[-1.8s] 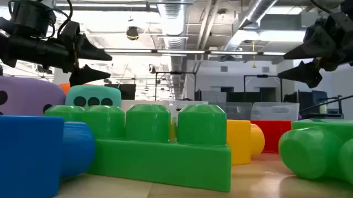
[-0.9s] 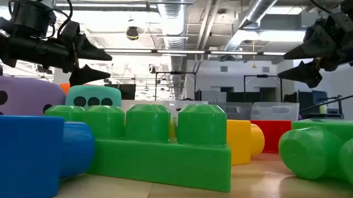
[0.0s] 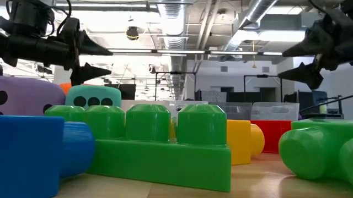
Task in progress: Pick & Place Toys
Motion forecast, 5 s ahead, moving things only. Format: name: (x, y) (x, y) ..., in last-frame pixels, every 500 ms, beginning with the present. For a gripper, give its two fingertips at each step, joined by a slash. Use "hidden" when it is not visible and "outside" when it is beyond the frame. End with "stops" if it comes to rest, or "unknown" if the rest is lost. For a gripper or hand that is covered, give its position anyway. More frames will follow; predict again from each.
robot's left gripper: (112, 70)/(113, 52) (114, 52)/(112, 30) (114, 49)/(111, 26) (113, 49)/(111, 26) (114, 48)/(111, 24) (114, 47)/(111, 23) (114, 51)/(112, 27) (114, 56)/(113, 32) stops
robot's right gripper: (281, 56)/(278, 77) (275, 54)/(279, 80) (278, 43)/(274, 66) (263, 51)/(258, 69) (206, 63)/(203, 76) (156, 62)/(150, 74) (153, 53)/(149, 67) (153, 49)/(150, 68) (153, 44)/(150, 69) (148, 41)/(145, 66) (144, 38)/(143, 64)

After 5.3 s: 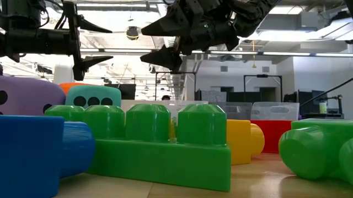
robot's right gripper: (142, 33)/(140, 59) (139, 48)/(143, 63) (125, 55)/(131, 75) (121, 63)/(121, 75) (118, 65)/(118, 77) (118, 70)/(119, 78) (120, 75)/(121, 84) (118, 85)/(121, 94) (101, 81)/(106, 90) (99, 82)/(102, 93) (100, 81)/(103, 91)

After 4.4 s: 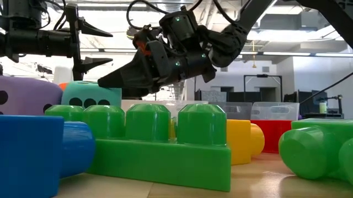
robot's right gripper: (100, 83)/(103, 93) (99, 82)/(102, 92) (93, 65)/(98, 77) (95, 78)/(101, 87) (96, 82)/(103, 88) (95, 83)/(103, 89) (95, 88)/(105, 92) (91, 80)/(102, 84) (93, 85)/(105, 89) (98, 93)/(109, 99) (95, 85)/(105, 94)

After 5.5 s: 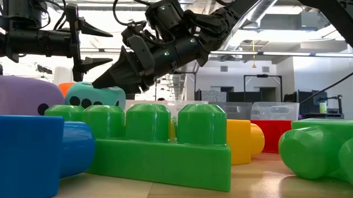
teal foam die: (94, 111) (93, 108) (92, 110) (91, 111) (90, 113) (90, 113) (90, 113) (90, 113) (90, 113) (90, 113) (83, 112)
robot's left gripper: (113, 59)/(114, 37) (113, 59)/(114, 37) (113, 59)/(114, 37) (113, 59)/(114, 37) (113, 59)/(114, 37) (112, 69)/(114, 48) stops
robot's right gripper: (95, 86)/(105, 94) (97, 89)/(105, 96) (101, 74)/(110, 85) (102, 72)/(110, 83) (97, 73)/(113, 85) (94, 72)/(114, 86) (98, 80)/(119, 91) stops

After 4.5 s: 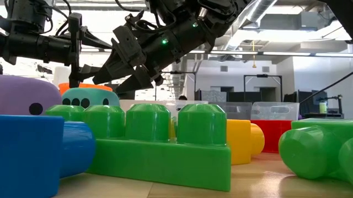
teal foam die: (90, 113) (83, 112) (76, 112) (75, 112) (82, 105) (103, 89) (129, 83) (150, 87) (172, 90) (184, 110) (185, 116)
robot's left gripper: (112, 70)/(114, 49) (112, 70)/(114, 49) (112, 70)/(114, 49) (112, 70)/(114, 49) (112, 70)/(114, 50) (112, 61)/(114, 42) (112, 50)/(108, 27) (110, 58)/(106, 35) (110, 57)/(107, 33) (110, 60)/(110, 39) (104, 22)/outside
robot's right gripper: (96, 80)/(117, 91) (96, 79)/(117, 90) (73, 93)/(98, 102) (69, 93)/(96, 102) (82, 92)/(103, 101) (103, 71)/(121, 79) (143, 51)/(159, 56) (181, 61)/(196, 59) (174, 82)/(188, 83) (176, 86)/(192, 89) (168, 47)/(180, 53)

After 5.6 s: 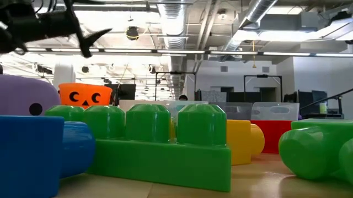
robot's left gripper: (114, 24)/(107, 0) outside outside (139, 2)/outside (140, 1)/outside outside outside outside outside outside outside
robot's right gripper: outside outside/(230, 13) (231, 7)/(251, 39) (212, 75)/(239, 99) (247, 68)/(270, 92) (258, 38)/(258, 74) (265, 66)/(265, 99) (250, 87)/(247, 111) (229, 113)/(233, 137) (205, 102)/(214, 129) (198, 104)/(210, 132)

